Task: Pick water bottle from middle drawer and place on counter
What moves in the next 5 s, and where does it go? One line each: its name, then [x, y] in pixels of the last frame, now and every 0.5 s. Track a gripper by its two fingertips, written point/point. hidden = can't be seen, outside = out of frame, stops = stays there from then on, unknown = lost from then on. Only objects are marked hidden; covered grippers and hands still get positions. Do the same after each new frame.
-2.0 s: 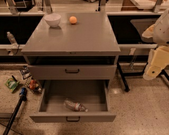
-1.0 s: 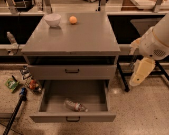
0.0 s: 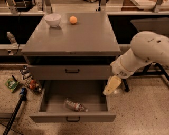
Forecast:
robot gripper with yellow fingers: [105, 94]/[111, 65] [102, 96]/[108, 68] [99, 97]/[106, 71] [92, 104]/[101, 81] [83, 106]/[93, 85] [77, 106]/[87, 87] [76, 105]/[86, 86] [73, 105]/[83, 88] [69, 108]/[78, 91] [68, 108]/[77, 92] [67, 109]/[75, 94]

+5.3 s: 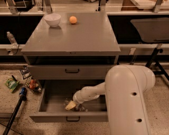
clear plastic water bottle: [75, 105] [76, 105] [77, 105] [78, 98] [81, 94] [85, 93] [89, 86] [89, 81] [86, 72] [80, 51] [73, 38]
robot gripper with yellow fingers: [66, 109]/[74, 95] [68, 107]/[73, 98] [69, 105]/[73, 99] [69, 99]/[73, 91] [72, 97]/[75, 88] [77, 97]/[78, 87] [79, 88]/[82, 78] [79, 84]/[82, 73] [77, 75]/[80, 64] [70, 55]/[72, 44] [64, 42]/[64, 32]

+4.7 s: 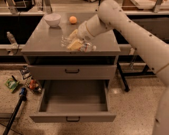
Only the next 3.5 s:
clear plastic water bottle: [78, 44] [71, 34] [68, 31] [71, 27] [74, 25] [71, 30] [69, 28] [69, 29]
robot gripper with yellow fingers: [68, 48]/[69, 37] [62, 40]/[61, 30] [60, 37]/[59, 27] [62, 31]/[63, 22] [66, 28]/[68, 19] [67, 34]/[72, 18] [68, 36]/[76, 14] [75, 28]/[85, 6]

